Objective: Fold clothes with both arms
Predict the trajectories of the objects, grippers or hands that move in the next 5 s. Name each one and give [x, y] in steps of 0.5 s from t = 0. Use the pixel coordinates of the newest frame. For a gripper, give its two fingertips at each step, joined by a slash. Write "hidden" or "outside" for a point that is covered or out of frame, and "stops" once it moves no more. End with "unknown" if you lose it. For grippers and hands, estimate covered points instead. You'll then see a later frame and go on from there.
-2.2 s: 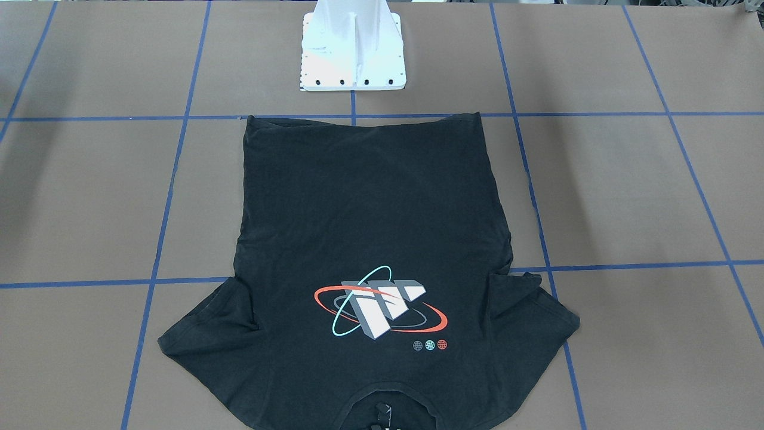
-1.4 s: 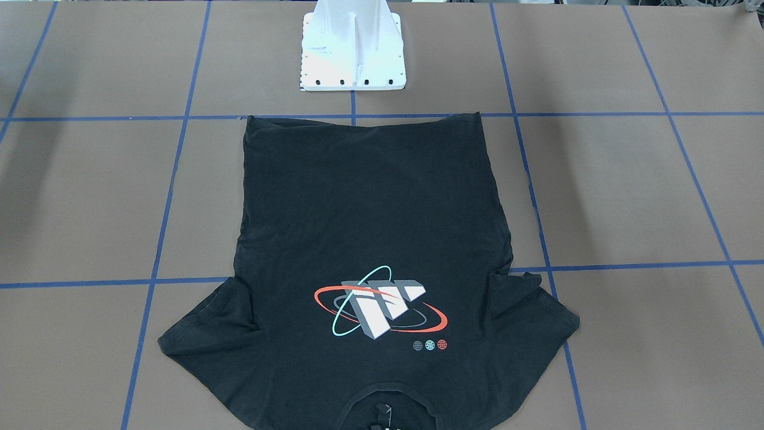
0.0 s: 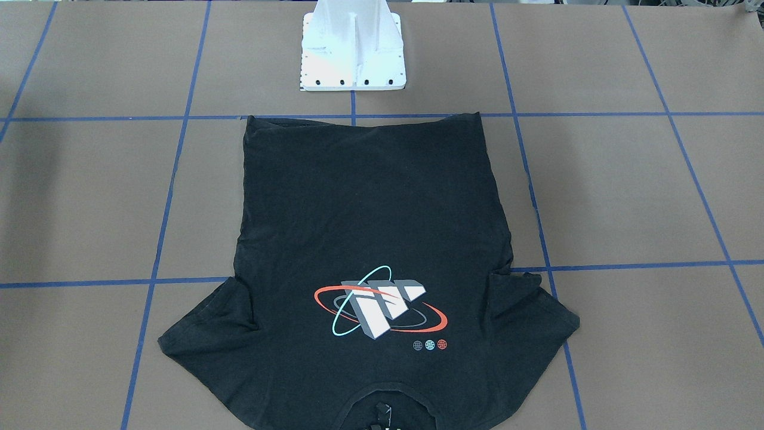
black printed T-shirt: [370, 284] [370, 284] [370, 284] [370, 284] [370, 284] [370, 284] [372, 284] [377, 283] [381, 282] stops
robot's left gripper: outside outside outside/[744, 246] stops
robot's right gripper: outside outside [105, 302]/[50, 311] [162, 338]/[115, 343] [188, 347]/[147, 350] [186, 348]/[157, 350] [174, 350]/[171, 351] [186, 346]/[185, 347] [248, 339]/[247, 339] [304, 339]/[303, 339] [324, 333]/[323, 333]

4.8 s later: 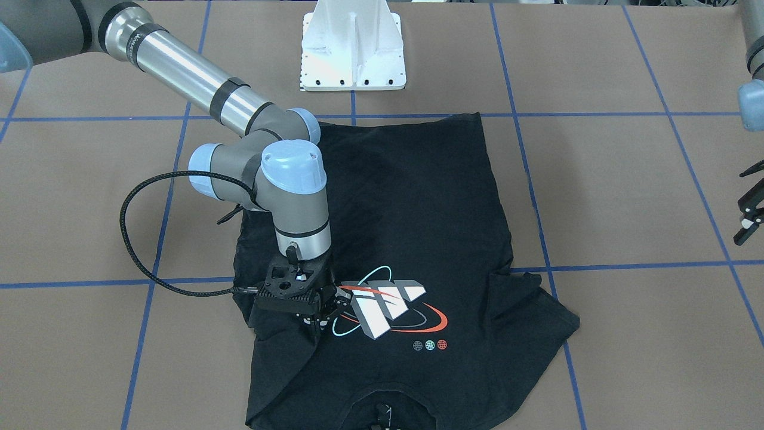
robot's left gripper: outside/[738, 244] outside/[738, 245] outside/[710, 254] [682, 311]/[629, 296] [628, 336]/[579, 326] [604, 333]/[562, 330] [591, 331]/[557, 329] [589, 330]/[562, 328] stops
robot's right gripper: [318, 333]/[317, 333] [329, 334]/[327, 334] [344, 326]/[303, 322] [256, 294]/[197, 294] [135, 264]/[72, 273] [76, 252]/[13, 265] stops

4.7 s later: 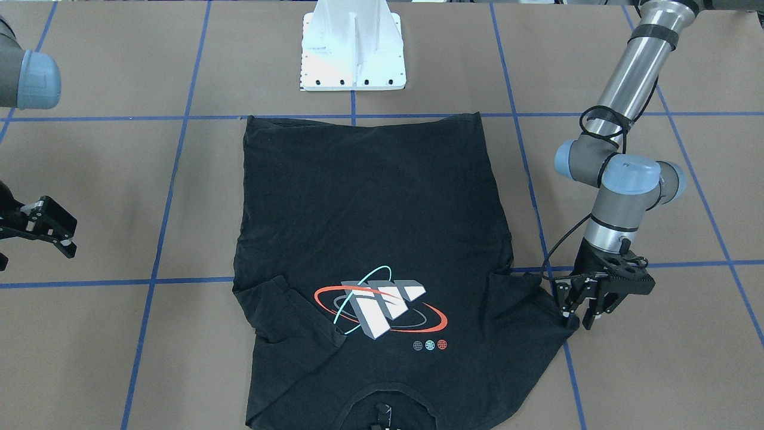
robot's left gripper: [585, 327]/[565, 325] [585, 325]/[565, 323] [573, 324]/[569, 323] [565, 321]/[564, 321] [543, 321]/[542, 321] [485, 317]/[484, 317] [440, 324]/[439, 324] [445, 326]/[430, 326] [484, 280]/[438, 270] [500, 199]/[457, 181] [515, 155]/[477, 139]
robot's right gripper: [72, 254]/[9, 266] [72, 254]/[8, 266] [72, 254]/[9, 266] [73, 255]/[9, 267] [73, 255]/[10, 267] [74, 256]/[11, 267] [75, 256]/[11, 267] [78, 256]/[16, 266] [121, 235]/[64, 241] [191, 177]/[143, 180] [237, 129]/[194, 130]

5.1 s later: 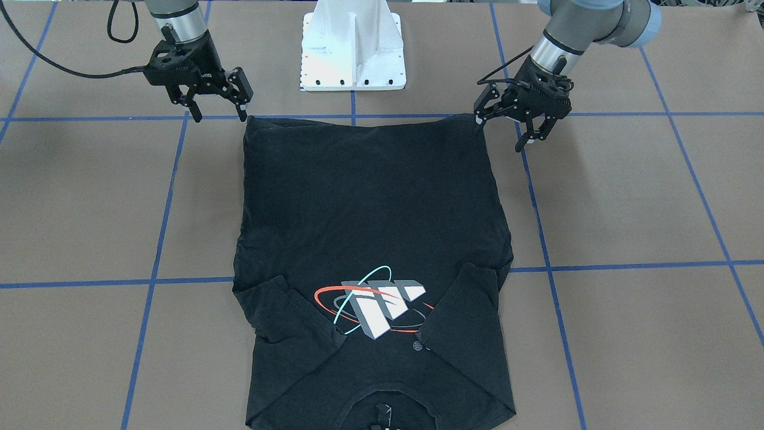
robot's left gripper: [515, 151]/[477, 136] [500, 130]/[465, 120] [492, 119]/[460, 111] [485, 120]/[464, 115] [478, 119]/[467, 116] [479, 119]/[470, 117] [478, 119]/[473, 118] stops
robot's right gripper: [242, 122]/[201, 123] [249, 101]/[209, 103] [251, 100]/[211, 102] [251, 100]/[211, 102] [251, 100]/[211, 102] [251, 100]/[211, 102] [251, 100]/[211, 102] [249, 104]/[210, 105] [252, 115]/[214, 116] [259, 115]/[227, 115] [259, 116]/[236, 116]

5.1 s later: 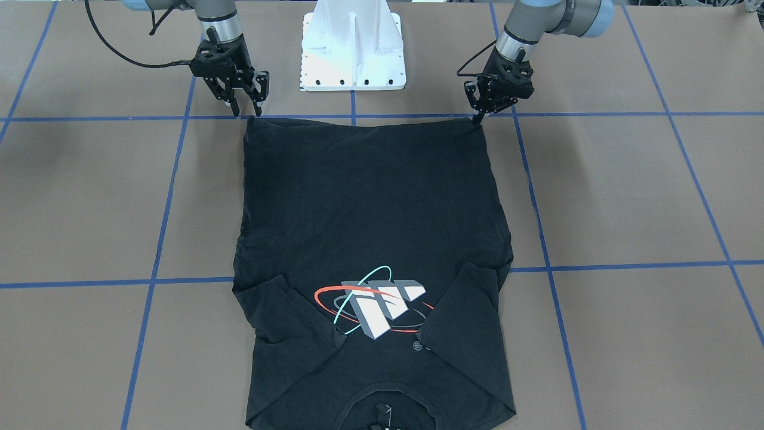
black printed T-shirt: [374, 276] [374, 276] [374, 276] [374, 271] [373, 259] [367, 211] [361, 163] [359, 188] [357, 215] [355, 225] [354, 233]
robot's left gripper: [476, 123]/[476, 123] [476, 123]/[476, 123] [476, 123]/[476, 123] [476, 117]/[475, 117] [485, 85]/[485, 85] [500, 54]/[499, 54] [490, 11]/[490, 11] [463, 67]/[463, 67] [489, 129]/[488, 129] [505, 144]/[504, 144] [491, 215]/[490, 215]
robot's right gripper: [260, 117]/[238, 116] [263, 120]/[245, 120] [254, 122]/[253, 121] [257, 115]/[256, 115] [241, 92]/[240, 92] [256, 17]/[255, 18] outside [242, 14]/[240, 14] [225, 81]/[224, 81] [209, 106]/[208, 106] [203, 157]/[202, 156]

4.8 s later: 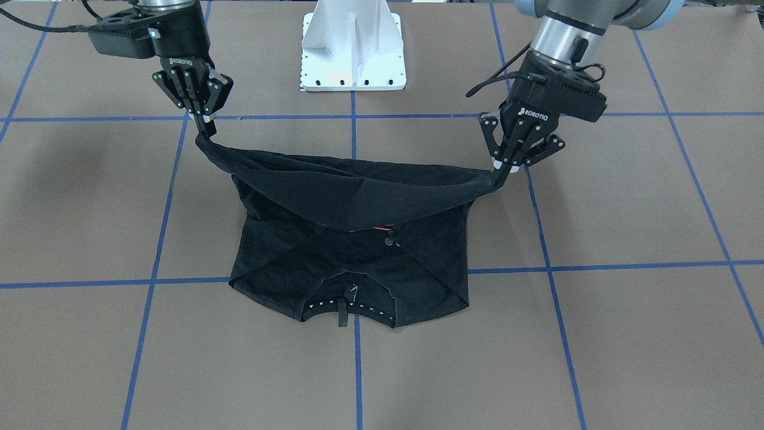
robot's left gripper: [496, 186]/[495, 186] [491, 260]/[490, 260] [486, 297]/[485, 297] [493, 311]/[492, 311] [494, 315]/[493, 315] [498, 313]/[479, 309] [528, 266]/[484, 249] [525, 221]/[487, 202] [497, 194]/[464, 176] [485, 190]/[462, 177] [485, 190]/[465, 179]
robot's right gripper: [209, 138]/[208, 138] [207, 195]/[206, 195] [199, 234]/[198, 233] [190, 244]/[189, 244] [188, 253]/[187, 253] [199, 261]/[181, 255] [210, 240]/[162, 231] stops

